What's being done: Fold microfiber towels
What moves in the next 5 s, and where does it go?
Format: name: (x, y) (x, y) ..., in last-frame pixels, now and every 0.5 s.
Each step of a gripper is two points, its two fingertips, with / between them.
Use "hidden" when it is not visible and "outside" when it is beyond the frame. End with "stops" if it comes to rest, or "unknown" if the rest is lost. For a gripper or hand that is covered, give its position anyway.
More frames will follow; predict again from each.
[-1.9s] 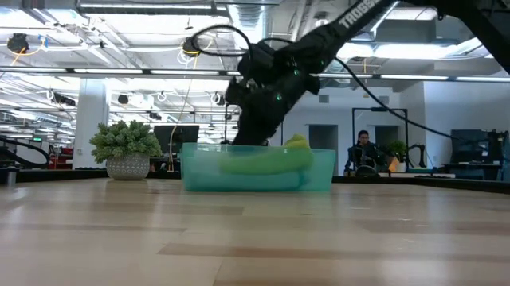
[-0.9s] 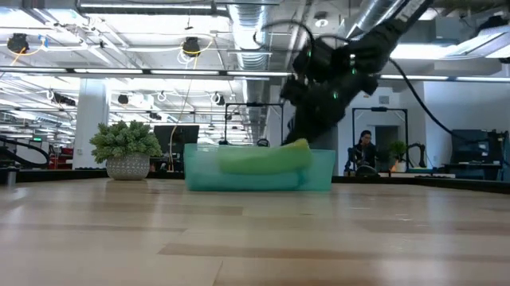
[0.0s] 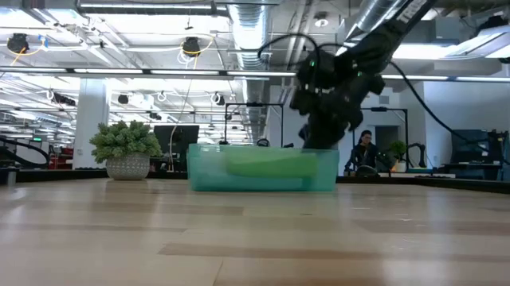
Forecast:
robot's left gripper: outside outside outside outside outside outside outside (142, 28)/(142, 28) (144, 37)/(144, 37) (136, 45)/(136, 45) (121, 48)/(121, 48)
robot's right gripper: (296, 161)/(296, 162) (287, 141)/(287, 141) (291, 176)/(291, 176) (296, 109)/(296, 109) (425, 12)/(420, 15) outside outside outside (451, 33)/(450, 33) (419, 53)/(417, 54) (431, 48)/(429, 49)

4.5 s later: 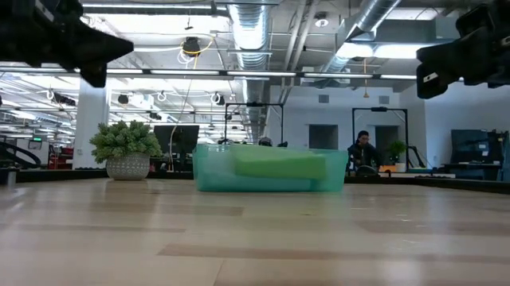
robot's left gripper: (136, 45)/(136, 45) (121, 48)/(121, 48) (124, 54)/(124, 54) (125, 57)/(125, 57) stops
robot's right gripper: (419, 53)/(417, 54) (431, 48)/(429, 49) (411, 61)/(410, 61) (393, 76)/(393, 76) (417, 64)/(415, 65) (413, 67)/(413, 67) stops

